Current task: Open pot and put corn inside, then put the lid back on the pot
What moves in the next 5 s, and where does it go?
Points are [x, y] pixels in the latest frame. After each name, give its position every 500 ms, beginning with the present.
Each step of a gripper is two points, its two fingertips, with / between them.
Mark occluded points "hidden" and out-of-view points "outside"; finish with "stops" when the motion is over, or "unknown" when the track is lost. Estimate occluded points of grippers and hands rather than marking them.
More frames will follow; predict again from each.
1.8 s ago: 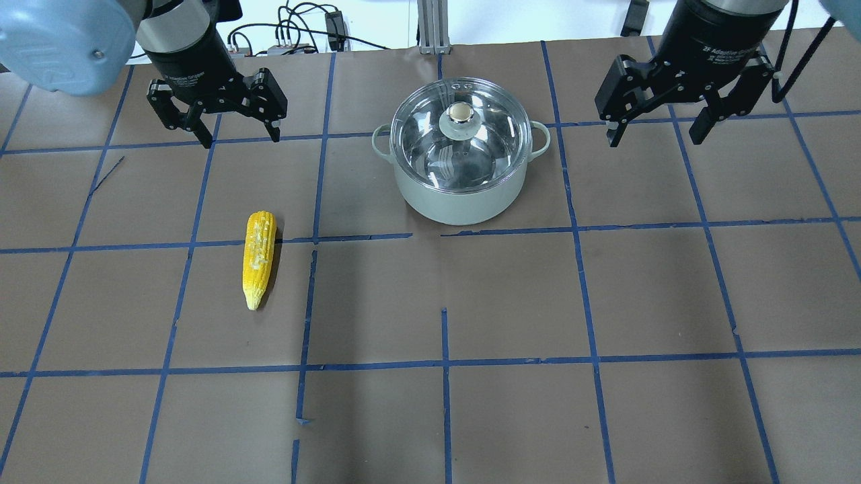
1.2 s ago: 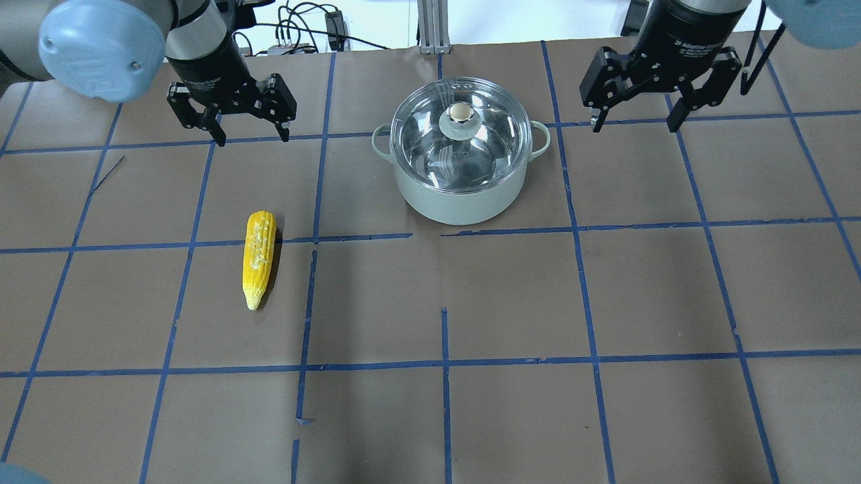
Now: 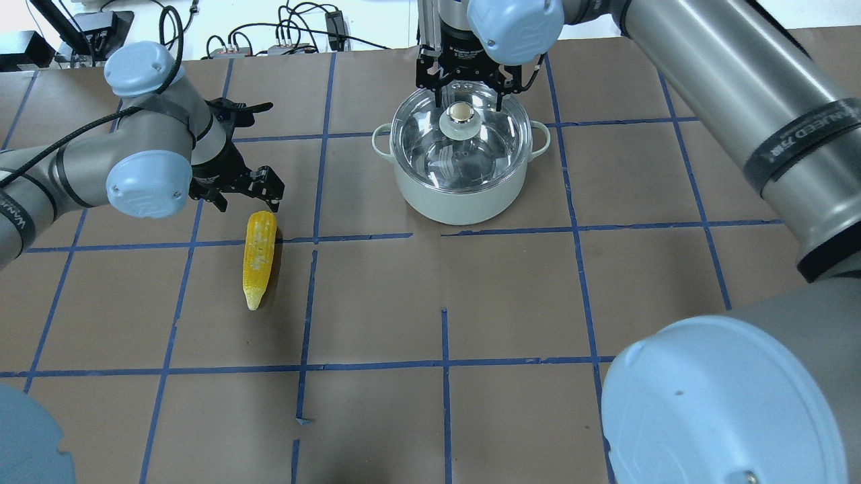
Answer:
yellow corn cob: [258, 258] [258, 258] [258, 258] [260, 256] [257, 248] [229, 207] [204, 136] [294, 133] [368, 132] [428, 127] [450, 129]
glass pot lid with knob: [460, 133] [460, 133] [460, 132] [458, 124] [463, 114] [505, 97] [634, 91] [670, 130] [686, 151] [694, 161] [693, 161]
robot's left gripper: [227, 207]/[275, 207] [227, 228]/[273, 227] [236, 244]/[281, 243] [241, 244]/[281, 243] [249, 224]/[265, 224] [206, 157]/[220, 157] [202, 115]/[218, 114] [286, 111]/[301, 110] [375, 117]/[389, 116] [420, 101]/[431, 100] [445, 102]/[456, 101]
robot's right gripper: [439, 106]/[494, 111] [434, 113]/[484, 119] [437, 120]/[478, 124] [439, 119]/[467, 122] [447, 95]/[477, 97] [529, 74]/[561, 74] [626, 80]/[656, 78] [661, 121]/[691, 119] [675, 151]/[705, 148] [681, 158]/[710, 155] [679, 158]/[708, 155]

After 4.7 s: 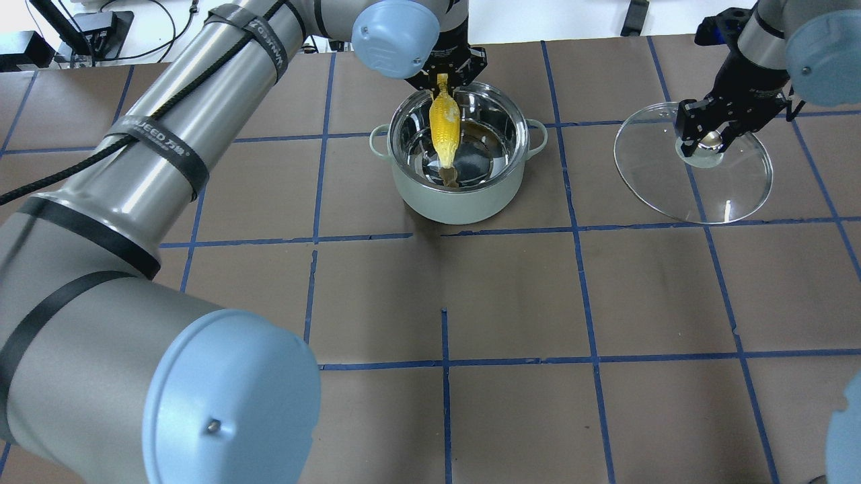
yellow corn cob: [444, 124] [453, 131] [450, 137] [447, 143] stops
glass pot lid with knob: [694, 161] [692, 161] [692, 158] [693, 154] [679, 144] [614, 128] [513, 127] [467, 125] [461, 128] stops
robot's left gripper: [435, 99]/[446, 98] [445, 107]/[456, 106] [441, 114]/[453, 113] [420, 111]/[464, 109] [365, 100]/[417, 103] [269, 99]/[329, 102] [242, 149]/[304, 151] [228, 151]/[292, 150] [189, 147]/[254, 142] [180, 151]/[247, 145] [179, 155]/[246, 150]
robot's right gripper: [681, 158]/[710, 155] [679, 158]/[708, 155] [680, 154]/[710, 151] [682, 151]/[711, 148] [671, 137]/[703, 135] [587, 115]/[620, 115] [478, 112]/[509, 111] [453, 113]/[483, 112] [443, 116]/[472, 116] stops

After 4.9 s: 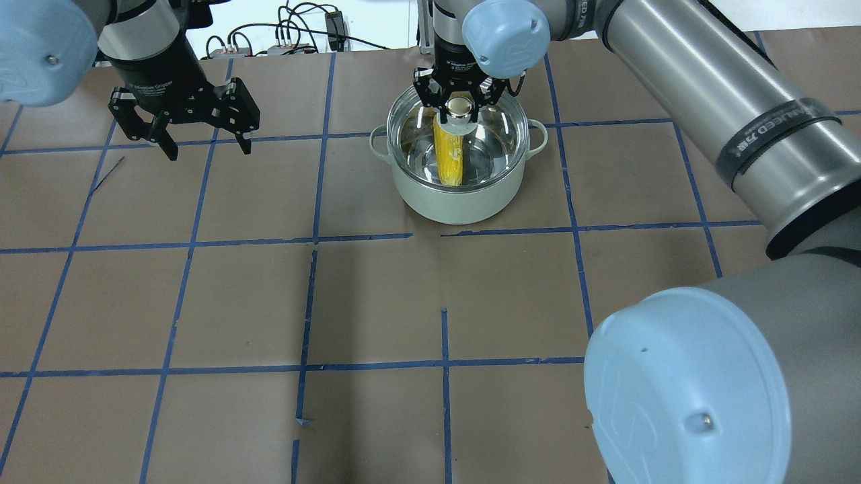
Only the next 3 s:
robot's right gripper: [441, 121]/[469, 121] [441, 122]/[469, 122] [438, 120]/[475, 120] [442, 101]/[494, 101] [501, 94]/[557, 91] [568, 133]/[632, 127] [589, 151]/[658, 145]

